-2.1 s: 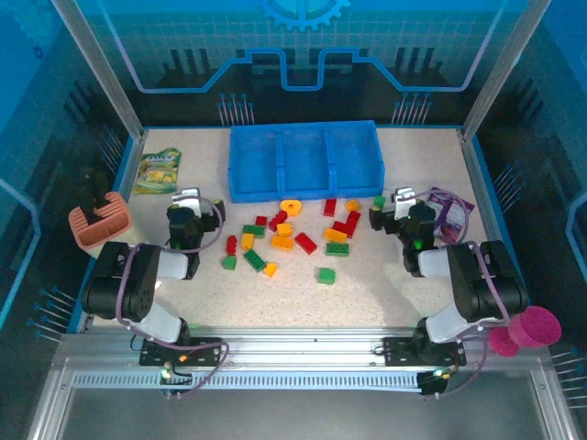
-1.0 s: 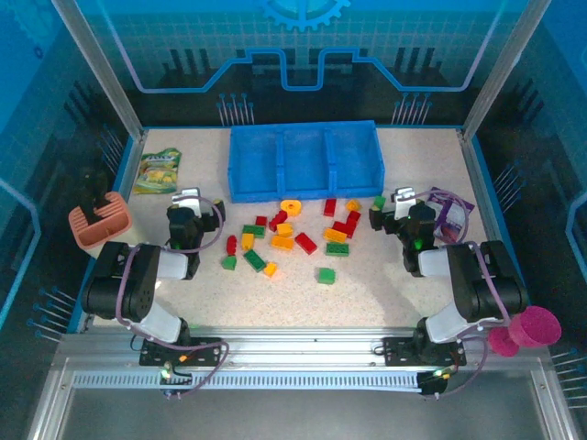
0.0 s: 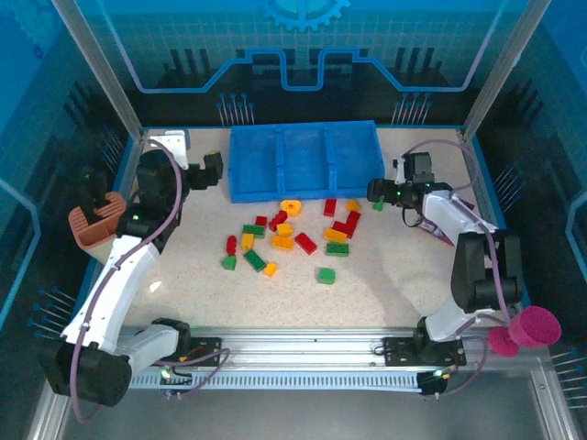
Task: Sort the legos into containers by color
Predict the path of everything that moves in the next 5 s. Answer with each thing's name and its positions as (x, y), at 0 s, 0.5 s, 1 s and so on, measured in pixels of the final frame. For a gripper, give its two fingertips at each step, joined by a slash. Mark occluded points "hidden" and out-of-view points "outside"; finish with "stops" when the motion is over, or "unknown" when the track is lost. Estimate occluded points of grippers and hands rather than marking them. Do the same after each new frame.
small green lego brick: (379, 203) (379, 203) (379, 204) (378, 205) (378, 205) hidden hidden hidden hidden (359, 160) hidden
robot's left gripper: (175, 155)/(213, 154) (176, 173)/(214, 174) (176, 174)/(214, 174) (175, 174)/(213, 174) (174, 173)/(212, 173) (173, 172)/(211, 173) (171, 170)/(210, 170) (169, 166)/(208, 168) (169, 166)/(208, 168) (173, 170)/(211, 172) (182, 170)/(219, 172)
robot's right gripper: (373, 192)/(401, 196) (367, 199)/(389, 202) (369, 197)/(382, 198) (371, 198)/(385, 198) (372, 200)/(383, 200) (375, 209)/(384, 208) (364, 165)/(373, 164) (344, 144)/(352, 142) (343, 148)/(356, 144) (350, 161)/(366, 159) (347, 201)/(366, 202)

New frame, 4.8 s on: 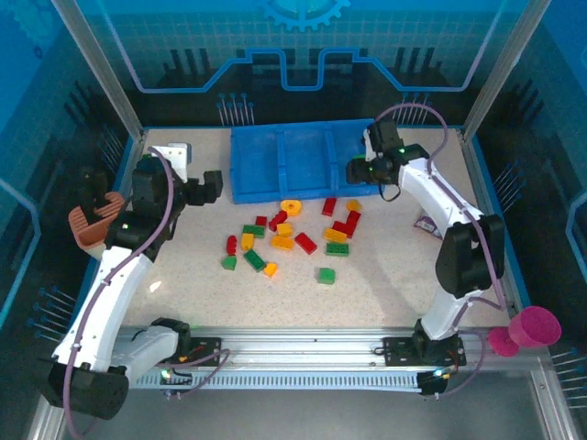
small red lego brick: (353, 218) (353, 218) (354, 220) (355, 218) hidden hidden hidden hidden hidden (293, 162) (293, 162)
robot's left gripper: (176, 171)/(214, 173) (184, 171)/(221, 173) (185, 171)/(221, 173) (185, 171)/(221, 173) (184, 173)/(221, 175) (184, 171)/(220, 174) (182, 170)/(219, 174) (210, 176)/(240, 185) (220, 208)/(244, 211) (237, 239)/(255, 241) (239, 239)/(255, 242)
robot's right gripper: (352, 176)/(372, 176) (342, 206)/(361, 208) (346, 216)/(361, 217) (349, 218)/(358, 216) (312, 148)/(320, 143) (290, 161)/(297, 155) (290, 164)/(299, 156) (291, 150)/(303, 139) (310, 162)/(326, 150) (332, 195)/(349, 187) (334, 197)/(351, 189)

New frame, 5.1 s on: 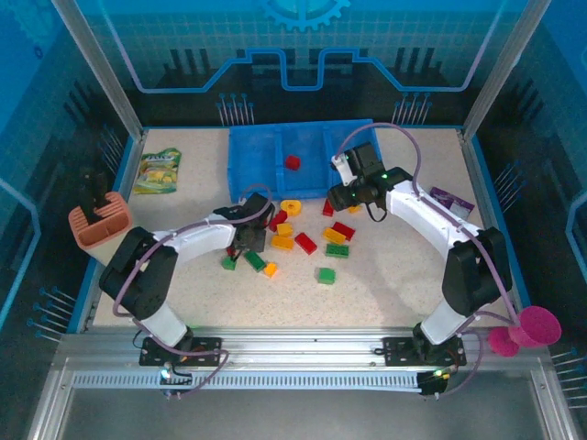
robot's left gripper: (239, 239)/(256, 242) (244, 241)/(254, 242) (248, 196)/(258, 196) (239, 159)/(248, 159) (244, 155)/(256, 155) (233, 161)/(251, 162) (216, 200)/(236, 203) (218, 202)/(239, 205) (213, 203)/(235, 207) stops
robot's right gripper: (334, 198)/(352, 190) (336, 198)/(353, 189) (336, 199)/(354, 190) (337, 203)/(355, 194) (339, 203)/(358, 194) (339, 206)/(358, 197) (343, 236)/(363, 230) (330, 248)/(359, 247) (323, 248)/(353, 249) (333, 250)/(348, 248) (354, 229)/(371, 225)

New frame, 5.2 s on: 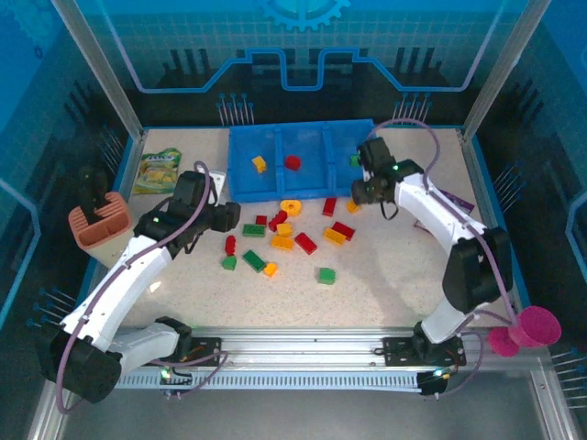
robot's left gripper: (210, 204)/(233, 209) (208, 203)/(231, 208) (208, 203)/(231, 208) (207, 200)/(231, 205) (201, 200)/(226, 204) (202, 203)/(227, 207) (203, 203)/(229, 207) (205, 204)/(230, 209) (216, 215)/(239, 219) (243, 257)/(265, 261) (250, 269)/(271, 262)
robot's right gripper: (360, 195)/(378, 192) (346, 146)/(362, 143) (342, 150)/(358, 146) (342, 146)/(363, 142) (362, 173)/(382, 172) (331, 254)/(353, 253) (319, 272)/(341, 271) (314, 277)/(333, 276) (327, 268)/(341, 267) (362, 175)/(376, 174) (352, 147)/(364, 145)

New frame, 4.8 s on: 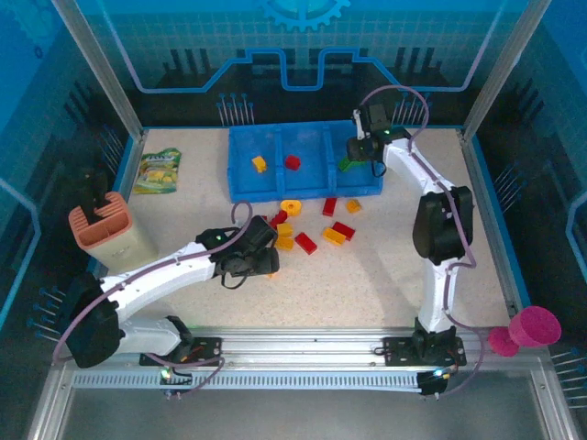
small yellow lego brick: (270, 269) hidden hidden (270, 269) (270, 269) (270, 269) hidden hidden (255, 170) (247, 170) (244, 169)
robot's left gripper: (248, 266)/(271, 263) (257, 273)/(278, 262) (262, 271)/(282, 259) (257, 274)/(275, 261) (263, 274)/(277, 264) (264, 273)/(273, 267) (255, 202)/(265, 197) (246, 162)/(256, 159) (244, 158)/(256, 155) (245, 158)/(262, 154) (241, 144)/(260, 139)
robot's right gripper: (353, 152)/(366, 150) (351, 144)/(365, 141) (344, 143)/(361, 139) (344, 145)/(361, 141) (345, 145)/(361, 142) (347, 145)/(363, 141) (354, 177)/(373, 172) (344, 208)/(362, 202) (337, 217)/(358, 214) (334, 226)/(355, 225) (332, 228)/(353, 227)

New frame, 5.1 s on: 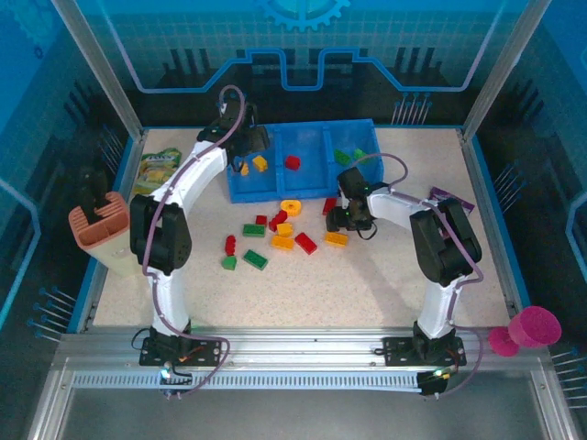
long red lego brick: hidden hidden hidden hidden (308, 148) (309, 173) hidden hidden (309, 173) stops
long red lego brick: (305, 243) (305, 243) (305, 243) (305, 243) (305, 243) (305, 243) (305, 243) (307, 243) (308, 243) (307, 213) (306, 176)
robot's left gripper: (241, 144)/(260, 139) (241, 149)/(260, 144) (232, 142)/(253, 138) (206, 160)/(230, 158) (195, 181)/(221, 180) (197, 182)/(223, 181) (197, 184)/(224, 184) (197, 186)/(224, 186) (197, 187)/(225, 187) (199, 193)/(227, 193) (202, 191)/(229, 191)
robot's right gripper: (333, 228)/(353, 227) (340, 227)/(347, 226) (338, 210)/(344, 209) (310, 154)/(315, 153) (303, 160)/(309, 158) (299, 162)/(310, 157) (294, 210)/(307, 199) (298, 246)/(311, 234) (302, 246)/(310, 239) (303, 201)/(310, 195) (295, 157)/(302, 151)

